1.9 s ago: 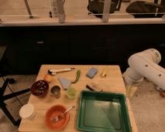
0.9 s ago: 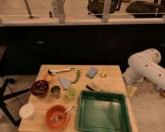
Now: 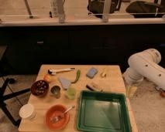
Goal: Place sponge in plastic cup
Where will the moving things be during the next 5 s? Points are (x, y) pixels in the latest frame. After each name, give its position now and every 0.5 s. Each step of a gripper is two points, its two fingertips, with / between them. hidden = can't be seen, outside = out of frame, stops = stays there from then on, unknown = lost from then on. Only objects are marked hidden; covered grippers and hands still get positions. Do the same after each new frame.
robot's right gripper: (128, 96)/(123, 78) (128, 96)/(123, 78) (128, 96)/(123, 78) (128, 96)/(122, 77) (123, 92)/(115, 74) (116, 89)/(104, 72) (115, 88)/(103, 72) (113, 85)/(100, 70) (110, 80)/(98, 67) (105, 77)/(93, 66) (103, 77)/(91, 66)

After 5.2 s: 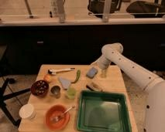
blue sponge: (92, 73) (92, 73) (92, 73) (92, 73) (92, 73) (92, 73) (91, 73) (90, 72) (91, 72) (86, 72) (80, 74)
robot's right gripper: (102, 77)/(90, 66) (102, 77)/(90, 66) (99, 76)/(88, 66) (97, 75)/(86, 66) (97, 75)/(86, 66) (96, 74)/(87, 67) (94, 72)/(90, 70) (93, 71)/(92, 70) (93, 71)/(92, 71) (88, 70)/(87, 70) (82, 71)/(81, 71)

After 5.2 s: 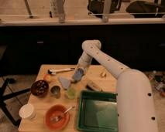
blue sponge: (78, 75) (75, 79) (73, 84) (70, 87) (70, 89) (71, 91) stops
robot's right gripper: (80, 73)/(79, 72) (77, 77)/(76, 77) (73, 81)/(72, 81) (71, 84)/(70, 84) (70, 86)/(69, 86) (71, 88)/(70, 87) (72, 88)/(70, 88) (72, 88)/(70, 88) (71, 88)/(70, 88) (75, 90)/(66, 87) (77, 90)/(64, 87)

